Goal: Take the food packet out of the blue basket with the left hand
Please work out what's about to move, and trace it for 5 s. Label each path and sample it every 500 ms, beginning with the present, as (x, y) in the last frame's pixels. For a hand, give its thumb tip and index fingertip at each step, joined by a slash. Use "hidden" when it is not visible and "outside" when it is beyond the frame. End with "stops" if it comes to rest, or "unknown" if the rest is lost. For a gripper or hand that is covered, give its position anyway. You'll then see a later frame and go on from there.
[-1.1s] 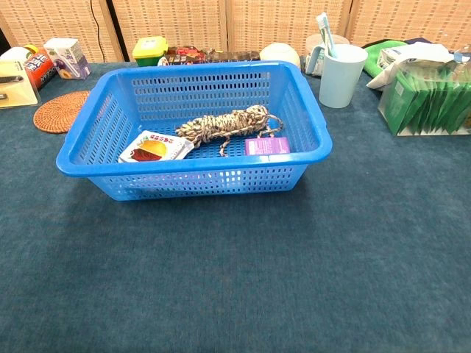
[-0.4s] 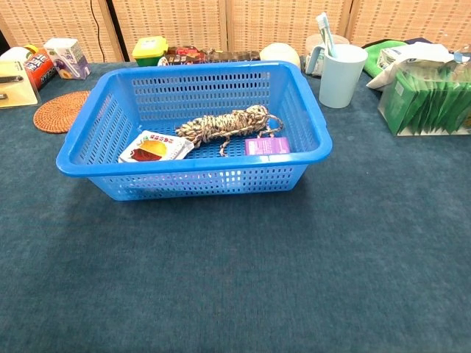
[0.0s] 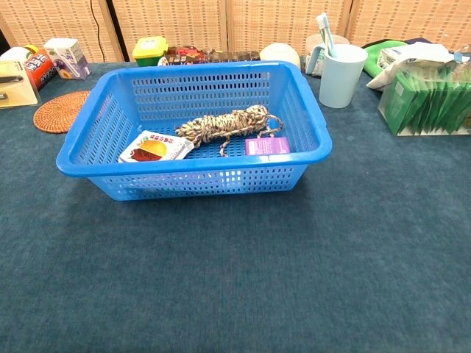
white food packet: (155, 149) (155, 149) (155, 149) (155, 149) (155, 149) (155, 149) (155, 149) (155, 149) (155, 135) (153, 96) (98, 64)
left robot hand: outside (6, 103)/(63, 1) (112, 126)/(171, 47) (139, 142)/(188, 77) (140, 162)/(191, 102) (138, 167)/(187, 116) (138, 167)/(183, 115) (137, 164)/(175, 123) (143, 147)/(164, 118) (142, 108)/(162, 74) (88, 78)/(108, 41)

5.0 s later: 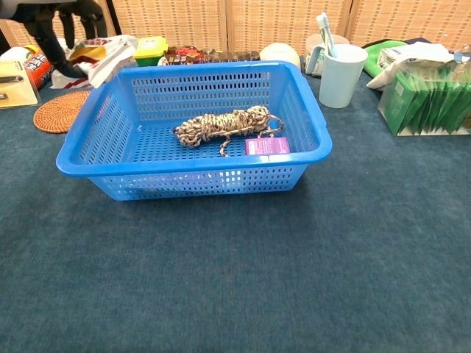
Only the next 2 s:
white food packet: (93, 63) (29, 107) (70, 132) (69, 139) (68, 140)
left robot hand: (83, 76)/(103, 39) (18, 121)/(39, 89) (58, 144)/(82, 109) (13, 139)/(44, 76) outside

